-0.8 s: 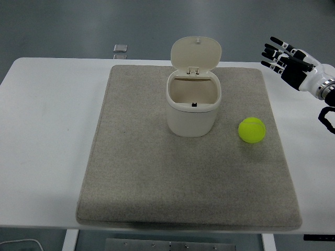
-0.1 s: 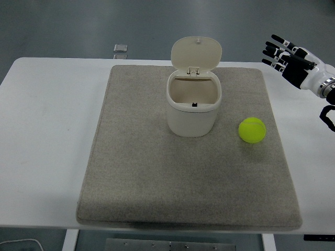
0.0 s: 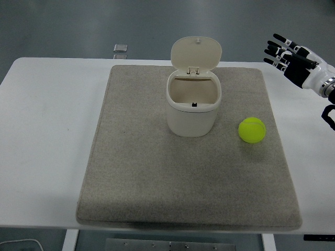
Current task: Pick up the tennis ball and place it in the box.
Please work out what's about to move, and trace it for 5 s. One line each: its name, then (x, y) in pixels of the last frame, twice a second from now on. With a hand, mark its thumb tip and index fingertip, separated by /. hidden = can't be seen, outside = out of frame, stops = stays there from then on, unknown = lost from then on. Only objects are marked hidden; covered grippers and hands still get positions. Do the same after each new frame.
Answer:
yellow-green tennis ball: (252, 130) (252, 130) (252, 130) (252, 130) (252, 130) (252, 130) (252, 130) (252, 131) (252, 129) (246, 112) (226, 90)
black and white robot hand: (283, 56)/(274, 35) (284, 54)/(273, 31) (277, 59)/(272, 34) (268, 70)/(269, 41) (261, 106)/(250, 72) (256, 131)/(239, 97) (255, 144)/(236, 112) (255, 146)/(238, 118) (252, 143)/(236, 121) (247, 127)/(230, 103) (227, 107)/(207, 80)

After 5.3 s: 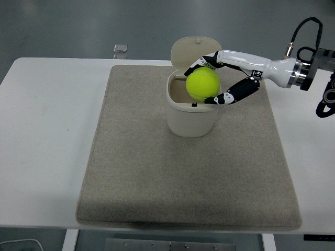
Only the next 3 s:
yellow-green tennis ball: (203, 84) (196, 81) (197, 87) (196, 98) stops
black and white robot hand: (205, 101)/(184, 74) (197, 97)/(179, 71) (206, 98)/(186, 67) (225, 95)/(204, 57) (255, 74)/(247, 41) (274, 73)/(256, 44) (275, 68)/(259, 44)

